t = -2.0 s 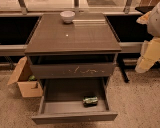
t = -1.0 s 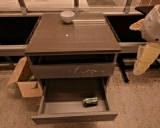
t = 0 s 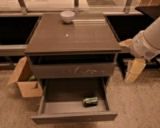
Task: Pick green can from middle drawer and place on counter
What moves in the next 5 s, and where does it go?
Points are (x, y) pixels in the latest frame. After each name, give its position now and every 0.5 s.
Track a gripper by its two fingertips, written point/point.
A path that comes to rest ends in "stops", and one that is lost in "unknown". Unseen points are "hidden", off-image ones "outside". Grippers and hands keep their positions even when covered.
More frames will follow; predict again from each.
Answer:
robot gripper: (119, 44)/(127, 83) (114, 50)/(122, 87) (108, 57)/(117, 92) (102, 63)/(113, 96) (99, 68)/(109, 99) (96, 72)/(105, 102) (94, 73)/(104, 103) (92, 77)/(102, 104) (90, 80)/(100, 105) (89, 82)/(98, 107) (89, 83)/(97, 107)

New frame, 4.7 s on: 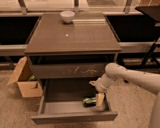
green can: (90, 101) (90, 101) (90, 101) (90, 101) (90, 101) (90, 101) (90, 101) (90, 101) (90, 100) (90, 99) (92, 97)
robot gripper: (89, 82)/(98, 107) (89, 84)/(97, 108) (89, 84)/(96, 108) (90, 84)/(96, 108) (89, 85)/(96, 108) (88, 85)/(95, 109) (87, 87)/(94, 109) (87, 89)/(93, 109) (87, 93)/(91, 106) (87, 94)/(90, 104) (90, 92)/(93, 102)

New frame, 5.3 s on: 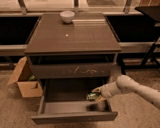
green can: (94, 96) (95, 95) (97, 91) (98, 85) (100, 82) (105, 74) (108, 68) (106, 60) (102, 46) (99, 36) (96, 34)
robot gripper: (92, 91)/(95, 102) (93, 90)/(96, 100) (94, 85)/(97, 96) (96, 80)/(99, 91) (97, 76)/(100, 88) (102, 68)/(106, 81) (105, 61)/(109, 75) (102, 53)/(106, 67) (98, 39)/(102, 53) (95, 29)/(99, 43) (92, 27)/(96, 41)

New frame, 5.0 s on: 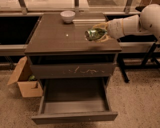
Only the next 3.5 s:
green can: (96, 34) (93, 31) (92, 30) (91, 30) (92, 32) (92, 35) stops
robot gripper: (92, 27)/(96, 41) (91, 24)/(93, 38) (90, 24)/(91, 37) (90, 24)/(90, 37) (91, 24)/(91, 38) (93, 22)/(92, 41) (96, 18)/(95, 46) (96, 18)/(95, 46)

